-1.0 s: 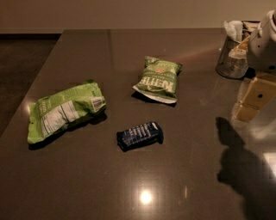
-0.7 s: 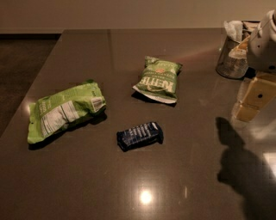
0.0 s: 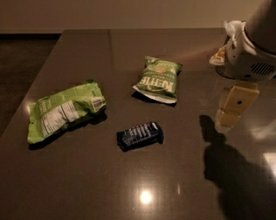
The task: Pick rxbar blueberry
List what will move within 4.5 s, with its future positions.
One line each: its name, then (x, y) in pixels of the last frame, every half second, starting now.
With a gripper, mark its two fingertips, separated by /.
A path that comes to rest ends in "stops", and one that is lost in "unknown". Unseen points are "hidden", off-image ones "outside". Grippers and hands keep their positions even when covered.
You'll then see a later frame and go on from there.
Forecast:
dark blue RXBAR snack bar: (140, 136) (140, 136) (140, 136) (140, 136) (140, 136) (140, 136) (140, 136) (140, 135) (139, 134) (153, 109)
robot gripper: (222, 130)/(211, 62) (205, 135)/(193, 71) (191, 144)/(176, 84) (180, 155)/(165, 95) (169, 163)/(154, 104) (159, 161)/(147, 109) (148, 150)/(141, 118) (146, 143)/(143, 124) (145, 141)/(143, 126) (159, 116)/(156, 101)

